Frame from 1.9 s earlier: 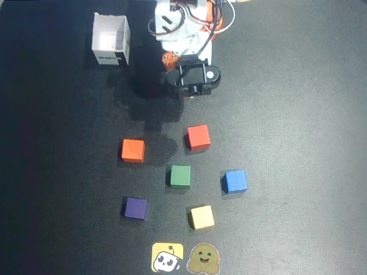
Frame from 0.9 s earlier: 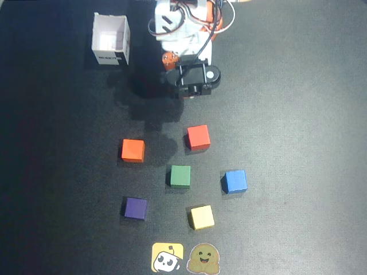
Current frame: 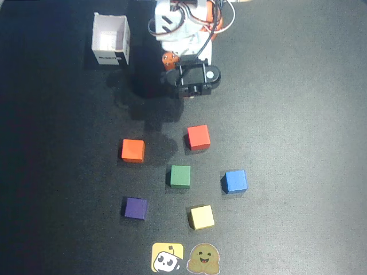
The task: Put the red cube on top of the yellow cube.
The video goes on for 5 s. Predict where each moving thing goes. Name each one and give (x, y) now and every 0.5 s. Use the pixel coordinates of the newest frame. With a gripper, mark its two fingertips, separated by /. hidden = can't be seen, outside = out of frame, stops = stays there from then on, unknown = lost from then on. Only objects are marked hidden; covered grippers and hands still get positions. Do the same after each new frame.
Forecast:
gripper: (183, 102)/(183, 102) (183, 102)/(183, 102) (183, 102)/(183, 102) (183, 102)/(183, 102) (184, 102)/(184, 102) (183, 102)/(183, 102) (189, 109)/(188, 103) (201, 115)/(199, 106) (204, 150)/(200, 131) (207, 151)/(203, 131) (209, 145)/(206, 126)

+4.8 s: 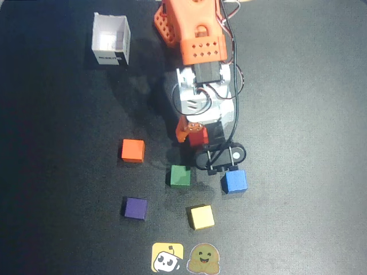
red cube: (198, 137) (197, 136) (195, 142) (193, 149) (192, 170) (194, 194) (203, 207) (205, 210) stops
gripper: (210, 146)/(206, 126) (209, 146)/(207, 134) (205, 146)/(204, 135) (201, 159)/(201, 147) (201, 188)/(200, 176) (202, 212)/(202, 200) (212, 223)/(212, 211) (213, 223)/(212, 211) (211, 223)/(210, 210) (211, 223)/(210, 209) (211, 224)/(210, 207)

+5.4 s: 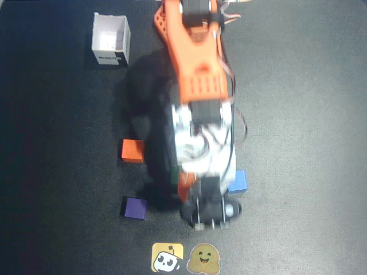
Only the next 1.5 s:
gripper: (210, 209)/(210, 193) (183, 154)/(183, 153) (181, 122)/(181, 121) (184, 103)/(184, 103)

